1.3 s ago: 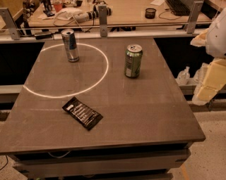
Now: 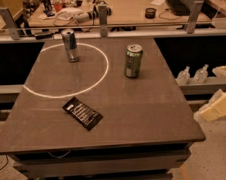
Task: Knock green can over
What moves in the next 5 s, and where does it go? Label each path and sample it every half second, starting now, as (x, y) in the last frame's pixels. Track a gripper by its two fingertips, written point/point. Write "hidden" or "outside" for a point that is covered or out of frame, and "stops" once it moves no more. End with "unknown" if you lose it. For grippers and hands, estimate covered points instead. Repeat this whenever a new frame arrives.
robot gripper: (195, 117)/(213, 71) (191, 114)/(215, 71) (188, 109)/(214, 69) (186, 104)/(211, 66) (183, 101)/(209, 65) (172, 90)/(202, 59) (163, 81)/(191, 54) (154, 74)/(178, 49) (144, 71)/(165, 47) (135, 72)/(153, 47) (129, 73)/(145, 48)

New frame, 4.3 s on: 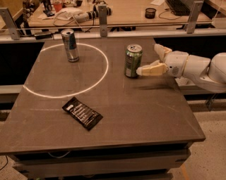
green soda can: (133, 61) (133, 61) (133, 61) (132, 62) (133, 59) (136, 53) (143, 47) (148, 49) (149, 51) (147, 53) (143, 55)
robot gripper: (137, 71)/(155, 47) (131, 72)/(148, 48) (124, 73)/(141, 49) (119, 71)/(132, 52) (121, 64)/(130, 50) (124, 58)/(132, 43) (132, 54)/(138, 39) (138, 57)/(142, 42) (141, 62)/(142, 45) (142, 65)/(140, 49) (139, 67)/(135, 52)

